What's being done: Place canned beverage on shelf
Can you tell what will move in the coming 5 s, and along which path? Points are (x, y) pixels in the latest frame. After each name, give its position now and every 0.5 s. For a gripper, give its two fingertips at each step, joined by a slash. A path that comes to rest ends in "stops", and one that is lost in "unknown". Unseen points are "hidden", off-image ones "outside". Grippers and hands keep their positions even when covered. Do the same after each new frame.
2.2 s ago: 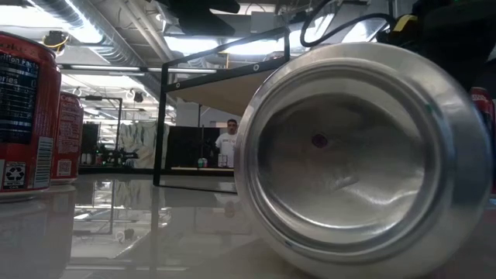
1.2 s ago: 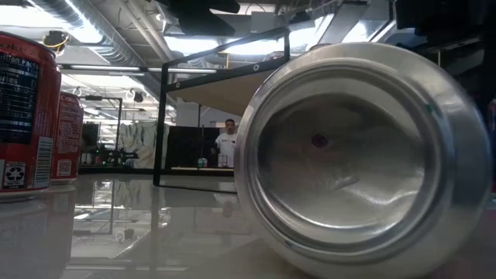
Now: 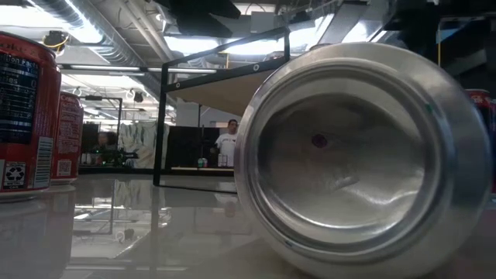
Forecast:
robot's right gripper: outside/(434, 83) (479, 101)/(419, 95) (488, 101)/(425, 94) outside/(432, 109) outside/(435, 110) outside/(429, 108) outside/(436, 111) (487, 139)/(419, 136) (488, 138)/(428, 136) outside/(433, 137) outside/(456, 139)

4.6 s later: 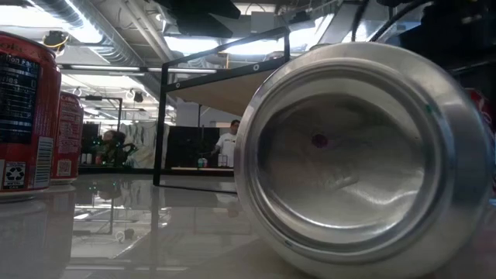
red Coca-Cola can: (470, 140) (468, 142) (467, 142) (459, 124) (451, 106) (421, 74) (375, 31) (342, 13) (326, 33) (322, 43) (320, 46)
robot's left gripper: (233, 34)/(239, 16) (233, 34)/(239, 16) (233, 34)/(239, 16) (233, 34)/(239, 16) (233, 34)/(239, 16) (233, 34)/(239, 16) (233, 34)/(239, 16) (233, 34)/(239, 16) (234, 32)/(240, 13) (236, 28)/(243, 8) (243, 31)/(252, 11)
robot's right gripper: outside/(436, 138) (494, 133)/(459, 139) (486, 133)/(453, 139) (475, 131)/(445, 139) (474, 101)/(444, 118) (464, 48)/(435, 80) outside/(389, 9) outside/(350, 25) (332, 23)/(336, 43) (325, 40)/(328, 57) (324, 45)/(327, 61)

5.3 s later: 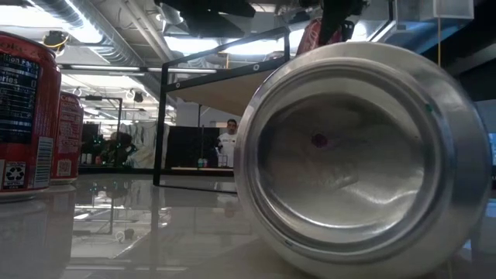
red Coca-Cola can: (319, 47) (319, 47) (319, 47) (319, 47) (310, 48) (300, 48) stops
robot's left gripper: (244, 34)/(254, 15) (245, 34)/(254, 15) (245, 34)/(254, 15) (245, 34)/(254, 15) (245, 34)/(254, 15) (245, 33)/(254, 14) (251, 34)/(263, 12) (254, 41)/(269, 19) (263, 53)/(278, 38) (275, 67)/(290, 55) (279, 70)/(292, 58)
robot's right gripper: (322, 46)/(324, 62) (322, 47)/(324, 63) (322, 47)/(325, 63) (322, 46)/(325, 63) (322, 45)/(325, 66) (330, 44)/(332, 64) (355, 10)/(357, 26) (362, 33)/(367, 48) (358, 51)/(361, 63) (355, 57)/(356, 66) (354, 64)/(353, 71)

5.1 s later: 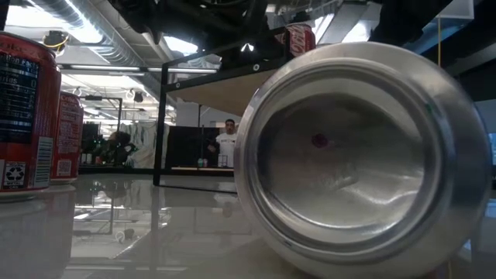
robot's left gripper: (279, 70)/(292, 59) (267, 58)/(278, 46) (236, 29)/(242, 12) (195, 45)/(197, 23) (163, 40)/(160, 15) (122, 67)/(114, 43) (85, 80)/(78, 55) (73, 85)/(50, 65) (75, 94)/(45, 80) (70, 113)/(35, 104) (75, 118)/(39, 110)

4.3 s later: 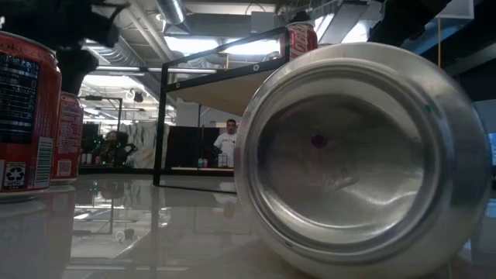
red Coca-Cola can: (57, 139) (59, 139) (60, 139) (60, 139) (60, 139) (64, 134) (71, 122) (86, 94) (120, 62) (163, 33) (191, 26)
robot's left gripper: (72, 104)/(39, 94) (71, 118)/(34, 110) (80, 118)/(47, 110) (80, 117)/(49, 111) (77, 117)/(51, 111) (76, 117)/(53, 111) (84, 107)/(64, 99) (100, 80)/(87, 68) (124, 44)/(113, 34) (173, 16)/(166, 4) (201, 14)/outside

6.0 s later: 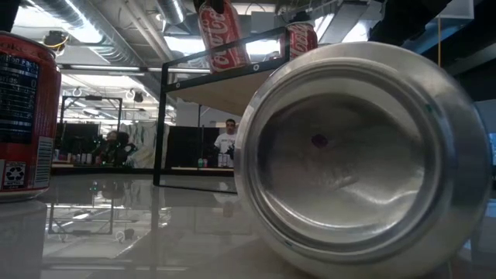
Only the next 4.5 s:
robot's left gripper: (224, 30)/(221, 13) (224, 31)/(221, 15) (227, 40)/(225, 25) (228, 41)/(227, 25) (231, 41)/(230, 24) (232, 42)/(231, 23) (231, 36)/(230, 16) (230, 25)/(229, 3) outside (150, 21)/(152, 2)

